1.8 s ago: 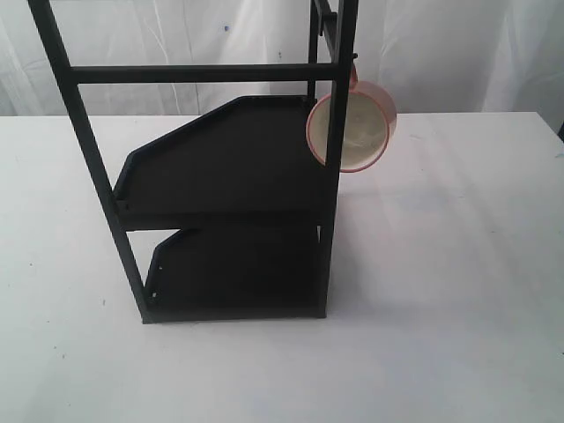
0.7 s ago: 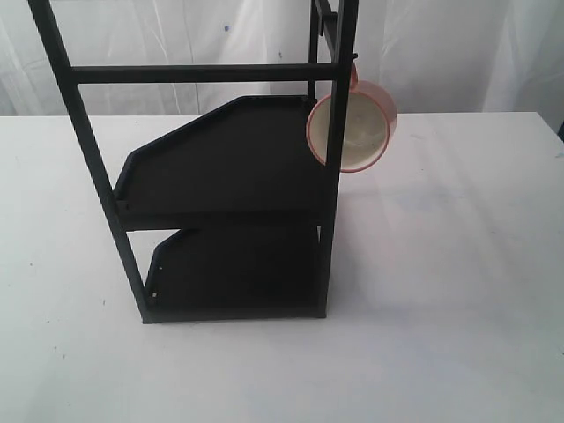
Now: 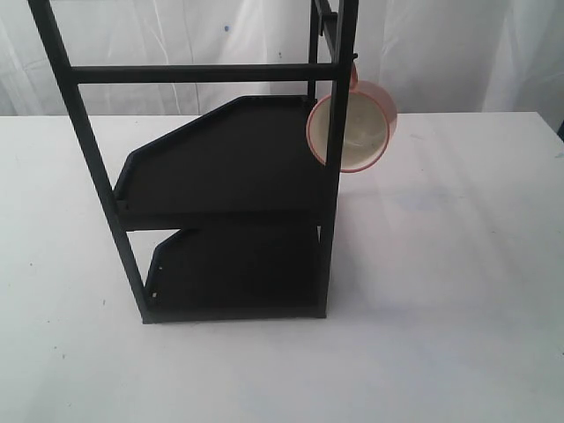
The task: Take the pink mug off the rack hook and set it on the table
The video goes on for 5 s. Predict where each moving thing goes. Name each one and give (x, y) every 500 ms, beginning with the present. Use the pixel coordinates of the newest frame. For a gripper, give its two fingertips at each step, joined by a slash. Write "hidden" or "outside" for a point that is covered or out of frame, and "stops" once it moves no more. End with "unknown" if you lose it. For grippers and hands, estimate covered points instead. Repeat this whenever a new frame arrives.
black tiered rack: (216, 169) (216, 169) (216, 169) (216, 169) (216, 169) (216, 169) (216, 169) (216, 169) (216, 169) (211, 170) (191, 174)
robot's right gripper: outside (540, 174)/(540, 174) (478, 163)/(478, 163) (447, 134)/(447, 134) (381, 112)/(412, 100) (365, 123)/(396, 112) (358, 137)/(388, 126) (362, 137)/(393, 127) (359, 130)/(399, 119) (369, 125)/(394, 117) (379, 123)/(384, 121)

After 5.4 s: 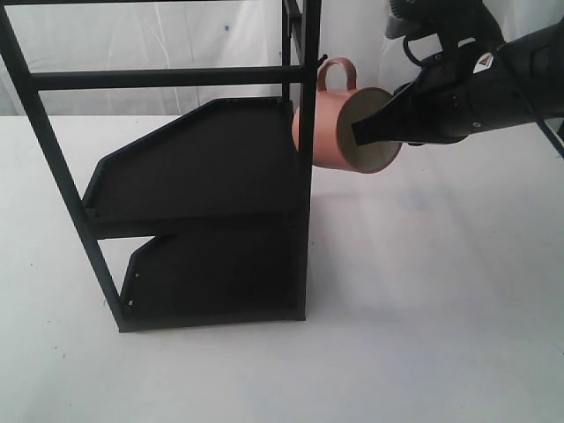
pink mug: (346, 126) (359, 118) (415, 105) (437, 164) (407, 223) (394, 232) (377, 251) (371, 258) (370, 260) (370, 262) (371, 266)
robot's right gripper: (380, 125)/(384, 124) (391, 113)/(396, 111) (472, 89)/(478, 86) (482, 152)/(487, 149) (447, 223)/(451, 221) (429, 230)/(433, 228) (403, 231)/(406, 229) (399, 247)/(403, 245) (398, 248)/(402, 246) stops

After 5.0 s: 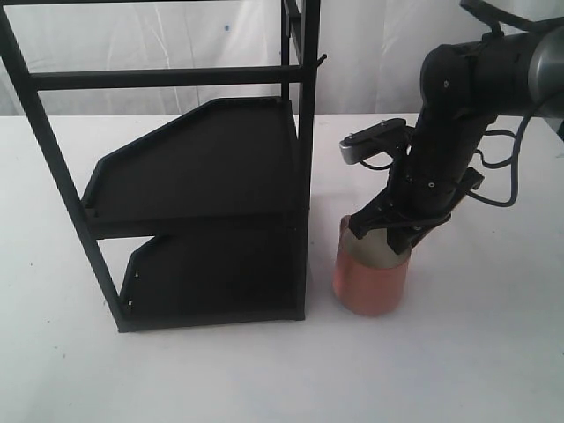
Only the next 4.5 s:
robot's right gripper: (395, 249)/(405, 245) (399, 201)/(409, 197) (537, 103)/(538, 103) outside outside outside outside outside outside outside

